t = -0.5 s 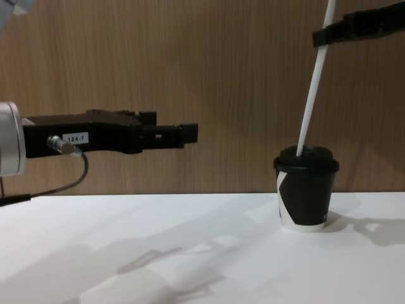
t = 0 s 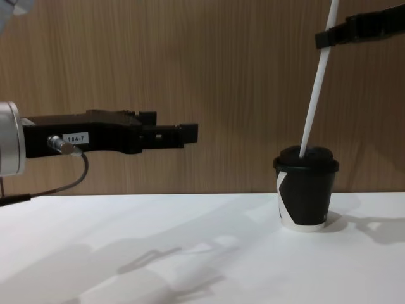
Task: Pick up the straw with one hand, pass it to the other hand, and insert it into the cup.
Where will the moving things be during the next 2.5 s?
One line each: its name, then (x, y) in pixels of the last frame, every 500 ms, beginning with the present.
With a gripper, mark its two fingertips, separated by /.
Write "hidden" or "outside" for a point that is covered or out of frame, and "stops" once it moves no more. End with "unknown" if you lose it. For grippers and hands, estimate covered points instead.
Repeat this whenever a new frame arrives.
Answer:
white straw: (319, 73) (320, 132) (307, 147) (300, 156) stops
left gripper: (196, 133)/(154, 119) (196, 133)/(154, 119) (195, 132)/(154, 118) (195, 116)/(152, 104) (202, 78)/(155, 70) (211, 55)/(161, 49)
right gripper: (318, 41)/(320, 40) (321, 39)/(308, 43) (329, 38)/(303, 43) (339, 39)/(303, 43) (355, 42)/(313, 46) (368, 44)/(323, 49)

